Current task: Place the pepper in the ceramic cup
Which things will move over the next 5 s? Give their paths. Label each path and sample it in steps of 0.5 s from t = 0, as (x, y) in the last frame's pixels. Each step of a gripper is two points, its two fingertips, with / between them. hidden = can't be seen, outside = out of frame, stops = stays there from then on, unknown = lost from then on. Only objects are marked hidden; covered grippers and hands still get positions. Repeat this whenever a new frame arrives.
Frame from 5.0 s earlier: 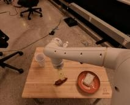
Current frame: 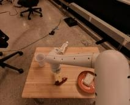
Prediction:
robot's right gripper: (59, 81)/(53, 70) (59, 80)/(53, 70) (59, 80)/(53, 70) (59, 79)/(53, 69) (59, 79)/(53, 69) (59, 79)/(53, 69) (59, 78)/(53, 69) stops

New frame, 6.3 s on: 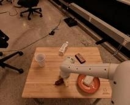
dark red pepper: (61, 82) (59, 79) (58, 76) (56, 73) (54, 70) (53, 68) (51, 65) (49, 62) (48, 60) (47, 58) (45, 57)
robot's right gripper: (64, 83)/(59, 75) (62, 79)/(62, 78) (63, 78)/(63, 77) (64, 76)/(63, 76) (62, 70)/(61, 69) (57, 66)/(57, 66) (54, 62)/(53, 62) (52, 59)/(52, 59) (51, 56)/(50, 56) (48, 54)/(48, 53) (47, 52)/(46, 52)

